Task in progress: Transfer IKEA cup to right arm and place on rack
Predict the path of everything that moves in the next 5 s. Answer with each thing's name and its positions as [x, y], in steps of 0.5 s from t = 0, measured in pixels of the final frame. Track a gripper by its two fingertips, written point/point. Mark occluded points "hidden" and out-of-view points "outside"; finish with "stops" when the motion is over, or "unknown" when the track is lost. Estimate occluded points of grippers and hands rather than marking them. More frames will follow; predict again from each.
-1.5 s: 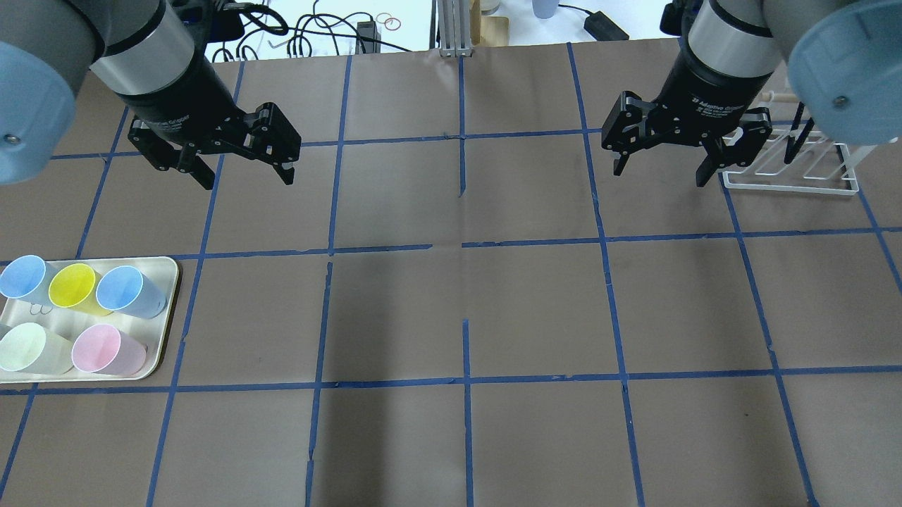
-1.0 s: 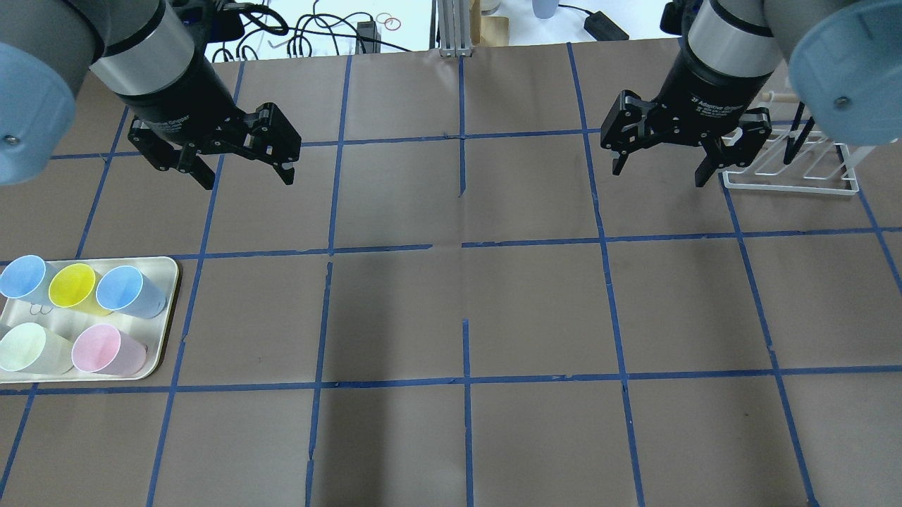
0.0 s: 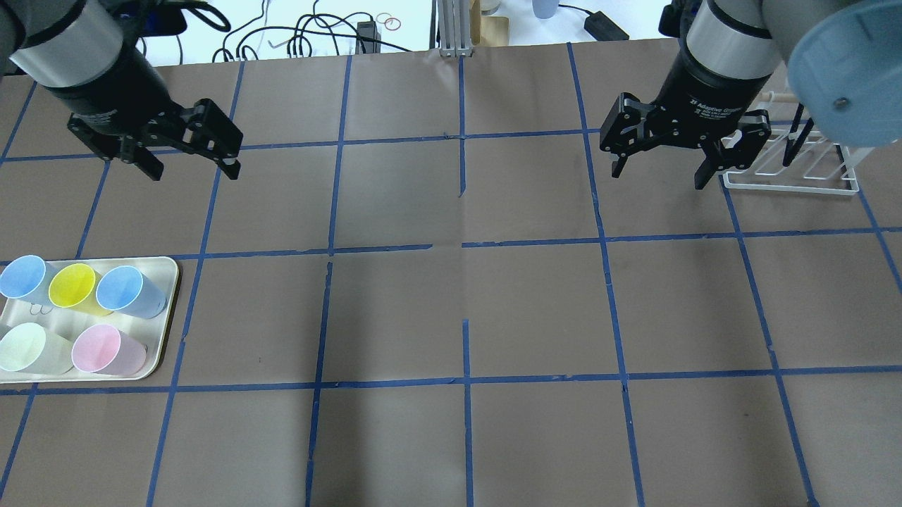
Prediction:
robot's left gripper: [163, 174]/[233, 173] [49, 172]/[108, 183] outside/[38, 218] [2, 252]/[26, 274] [21, 266]/[42, 290] [26, 258]/[49, 283] [37, 249]/[60, 275] [47, 254]/[69, 280] [56, 261]/[75, 283] [67, 271]/[79, 285] [71, 276]/[75, 280]
robot's right gripper: [619, 172]/[694, 183] [620, 175]/[695, 186] [620, 175]/[696, 184] [604, 174]/[677, 186] [516, 136]/[579, 171] [444, 61]/[493, 128] outside/[464, 70] outside/[455, 77] outside/[456, 79] outside/[454, 70] outside/[452, 69]

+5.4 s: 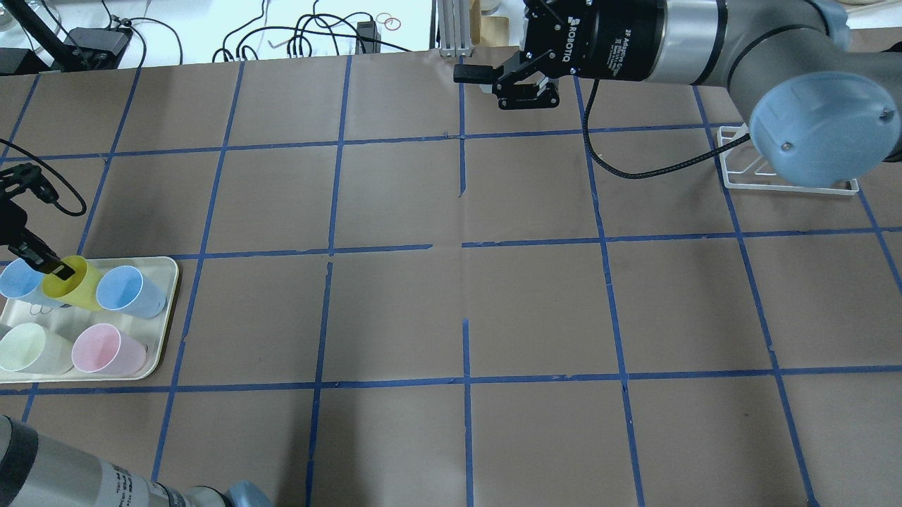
yellow plastic cup: [75, 283] [58, 265] [78, 237] [179, 162] [280, 86] [370, 27] [400, 28] [417, 30] [420, 35] stops
robot's left gripper: [66, 273]/[67, 274] [36, 256]/[37, 256] [62, 232]/[63, 232] [170, 179]/[170, 179] [272, 93]/[272, 92] [362, 54]/[362, 51] [391, 58]/[391, 55] [405, 60]/[405, 57] [407, 68]/[407, 65] stops
robot's right gripper: outside/[454, 69] outside/[456, 68] outside/[474, 58] outside/[483, 68] outside/[482, 76] outside/[477, 63] outside/[469, 49] outside/[451, 57] outside/[445, 59] stops

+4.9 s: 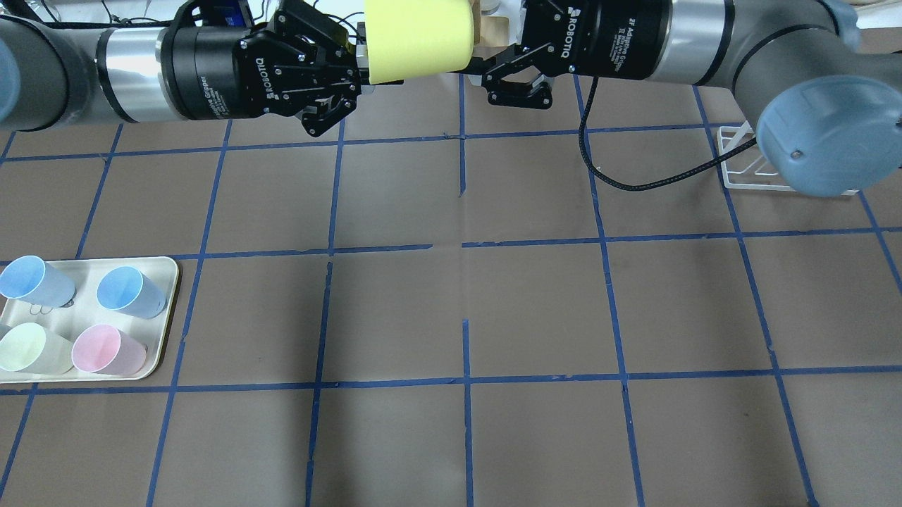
yellow plastic cup: [419, 38] [420, 38] [430, 32] [441, 25] [456, 19] [509, 27] [565, 89] [647, 154] [732, 155] [794, 142] [824, 137]
robot's left gripper: [407, 70]/[407, 68] [407, 70]/[407, 67] [407, 71]/[407, 67] [402, 101]/[399, 40] [380, 110]/[377, 17] [331, 150]/[361, 80] [259, 183]/[314, 151] [229, 187]/[295, 180] [204, 167]/[276, 164] [229, 157]/[299, 150] [230, 159]/[300, 152]
robot's right gripper: outside/[440, 59] outside/[438, 64] outside/[434, 56] outside/[439, 46] outside/[469, 35] outside/[531, 34] [566, 48]/[584, 95] [634, 122]/[670, 141] [715, 137]/[760, 134] [776, 119]/[824, 106] [809, 118]/[853, 106]

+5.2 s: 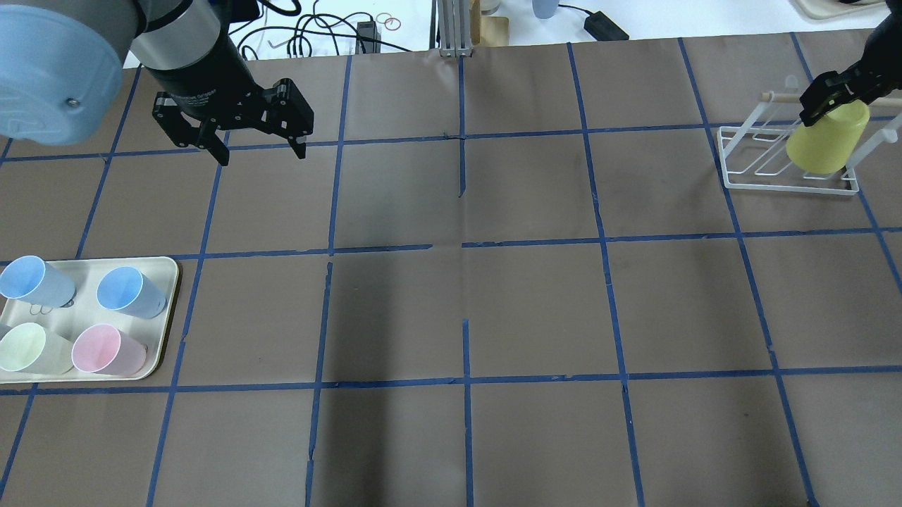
yellow plastic cup: [827, 137] [821, 133] [818, 134] [812, 137] [806, 145] [800, 153] [792, 159] stops
robot's right gripper: [809, 118]/[852, 105] [803, 115]/[844, 103] [803, 117]/[843, 106] [796, 119]/[834, 109] [785, 130]/[823, 120] [781, 138]/[817, 129] [783, 138]/[835, 125] [794, 134]/[852, 122] [783, 147]/[847, 138] [693, 165]/[763, 161] [627, 187]/[701, 183]

